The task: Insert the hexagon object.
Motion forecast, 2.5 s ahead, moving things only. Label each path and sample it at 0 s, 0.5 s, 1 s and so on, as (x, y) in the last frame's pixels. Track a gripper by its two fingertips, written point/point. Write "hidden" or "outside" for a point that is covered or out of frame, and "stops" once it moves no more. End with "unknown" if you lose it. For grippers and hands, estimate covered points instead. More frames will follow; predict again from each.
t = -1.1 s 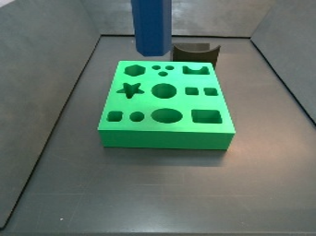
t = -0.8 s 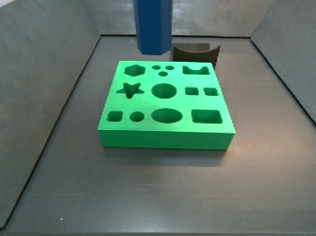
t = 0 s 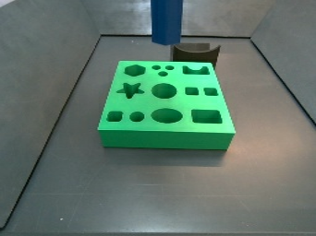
blue hexagonal peg: (167, 12) (156, 12) (141, 28) (137, 34) (124, 39) (128, 49)
robot gripper: outside outside (124, 4)/(150, 7) (122, 18)/(149, 20) (107, 24)/(134, 27) (114, 34)/(140, 37)

